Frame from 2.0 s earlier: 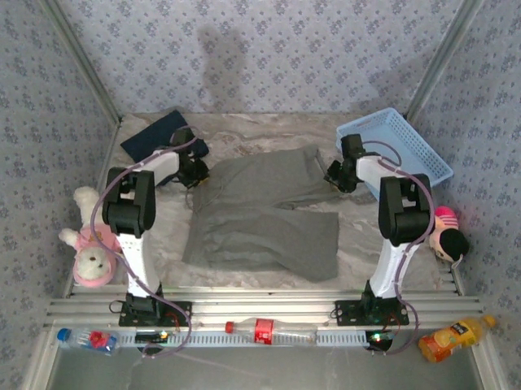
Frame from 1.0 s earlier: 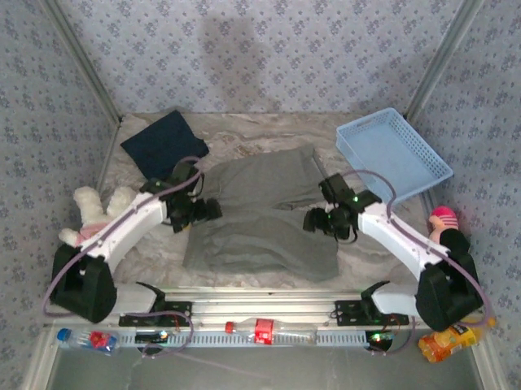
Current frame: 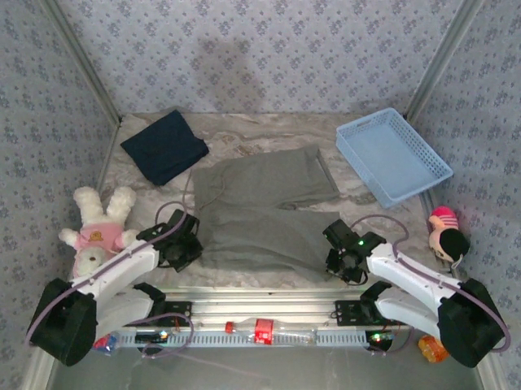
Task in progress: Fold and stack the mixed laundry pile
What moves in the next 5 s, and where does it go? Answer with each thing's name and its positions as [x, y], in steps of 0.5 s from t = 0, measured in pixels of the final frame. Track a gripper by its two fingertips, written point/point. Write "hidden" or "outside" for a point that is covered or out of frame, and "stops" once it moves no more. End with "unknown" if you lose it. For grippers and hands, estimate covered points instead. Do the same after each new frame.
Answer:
grey shorts: [265, 213] [265, 205] [262, 183] [261, 175] [262, 176] [262, 187] [261, 204] [261, 222] [260, 223] [259, 212] [259, 212]
robot's left gripper: [195, 255]/[195, 255] [194, 230]/[195, 230] [196, 169]/[196, 168] [186, 137]/[203, 119] [225, 167]/[225, 167] [218, 191]/[219, 191] [207, 232]/[221, 226] [189, 203]/[212, 190] [199, 206]/[199, 206] [190, 189]/[198, 185] [186, 190]/[209, 179]
robot's right gripper: [332, 272]/[336, 274] [320, 239]/[320, 239] [318, 171]/[318, 172] [310, 126]/[320, 136] [291, 171]/[296, 173] [299, 193]/[305, 194] [309, 233]/[321, 235] [303, 208]/[319, 218] [307, 205]/[307, 205] [314, 172]/[320, 179] [298, 184]/[309, 189]

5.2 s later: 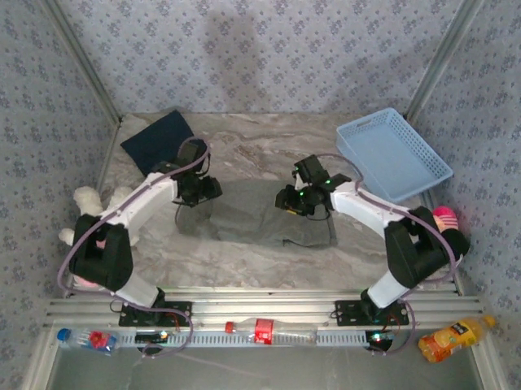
grey shorts: [259, 212] [260, 210] [259, 211] [259, 211] [260, 211] [260, 210] [260, 211] [263, 212] [268, 214] [283, 216] [291, 216]
robot's left gripper: [203, 199]/[216, 193] [202, 211]/[219, 206] [176, 199]/[201, 185] [178, 224]/[201, 209] [186, 223]/[203, 215] [202, 211]/[204, 210] [197, 195]/[200, 196] [205, 182]/[208, 183] [210, 175]/[213, 177] [247, 171]/[249, 172] [276, 189]/[300, 206]
robot's right gripper: [278, 205]/[287, 208] [303, 217]/[312, 222] [283, 200]/[290, 201] [261, 211]/[267, 212] [261, 210]/[266, 210] [262, 210]/[267, 210] [252, 208]/[253, 208] [264, 204]/[268, 205] [312, 231]/[325, 236] [319, 236]/[324, 238] [317, 233]/[325, 237]

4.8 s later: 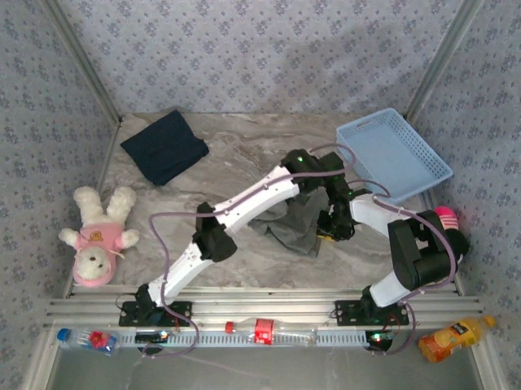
grey shorts: [291, 218] [290, 215] [290, 214] [290, 214] [289, 217] [288, 217] [286, 218] [285, 223] stops
robot's left gripper: [282, 184]/[287, 188] [266, 177]/[293, 192] [257, 197]/[257, 197] [244, 217]/[244, 217] [247, 194]/[256, 194] [269, 226]/[272, 226] [260, 193]/[269, 193] [265, 209]/[271, 208] [246, 206]/[271, 203] [236, 205]/[260, 204] [244, 218]/[265, 218]
robot's right gripper: [319, 236]/[324, 238] [332, 223]/[340, 227] [297, 197]/[301, 199] [305, 207]/[308, 209] [281, 176]/[286, 178] [276, 179]/[281, 181] [284, 177]/[290, 180] [295, 236]/[299, 239] [309, 208]/[334, 217] [310, 228]/[336, 238] [297, 226]/[322, 234]

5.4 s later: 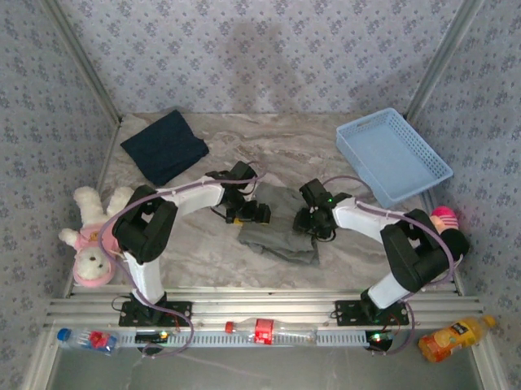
grey shorts: [282, 224] [284, 218] [284, 213] [279, 204] [283, 189] [284, 173] [281, 160] [275, 155] [251, 154] [209, 160] [200, 157]
folded navy garment: [164, 147] [164, 147] [164, 147] [165, 148] [178, 154] [190, 159] [196, 160] stops
robot's left gripper: [244, 223]/[266, 222] [234, 209]/[257, 205] [189, 157]/[210, 146] [184, 141]/[203, 130] [194, 162]/[209, 147] [216, 170]/[235, 154] [231, 162]/[246, 143] [252, 166]/[260, 146] [227, 143]/[227, 142] [190, 150]/[191, 149] [174, 176]/[184, 168]
robot's right gripper: [299, 228]/[313, 233] [302, 225]/[303, 226] [310, 215]/[311, 216] [301, 212]/[303, 213] [297, 180]/[298, 181] [299, 161]/[300, 162] [295, 143]/[296, 144] [290, 140]/[291, 141] [269, 146]/[270, 147] [224, 141]/[226, 142] [209, 144]/[210, 145]

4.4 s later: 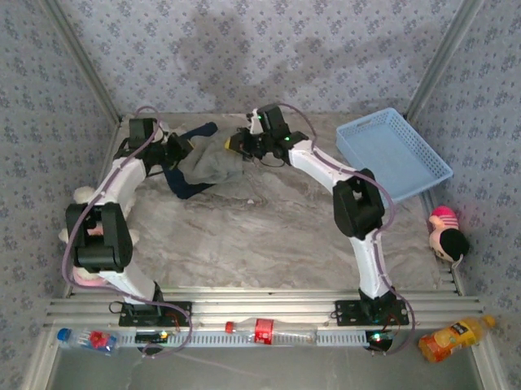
grey shorts: [212, 161] [199, 155] [203, 160] [205, 161] [206, 156] [203, 152] [199, 155] stops
robot's left gripper: [192, 150]/[193, 149] [179, 165]/[181, 163] [149, 173]/[168, 155] [176, 172]/[187, 151] [189, 138]/[190, 136] [171, 149]/[183, 139] [182, 125]/[185, 123] [201, 158]/[206, 153] [173, 140]/[196, 129] [152, 202]/[179, 197] [145, 190]/[173, 186]
robot's right gripper: [229, 146]/[230, 147] [208, 137]/[209, 138] [229, 137]/[242, 146] [249, 145]/[265, 152] [267, 155]/[283, 161] [268, 154]/[285, 160] [269, 151]/[286, 157] [286, 156]/[305, 162] [337, 188]/[363, 192] [349, 196]/[376, 196] [346, 188]/[373, 189]

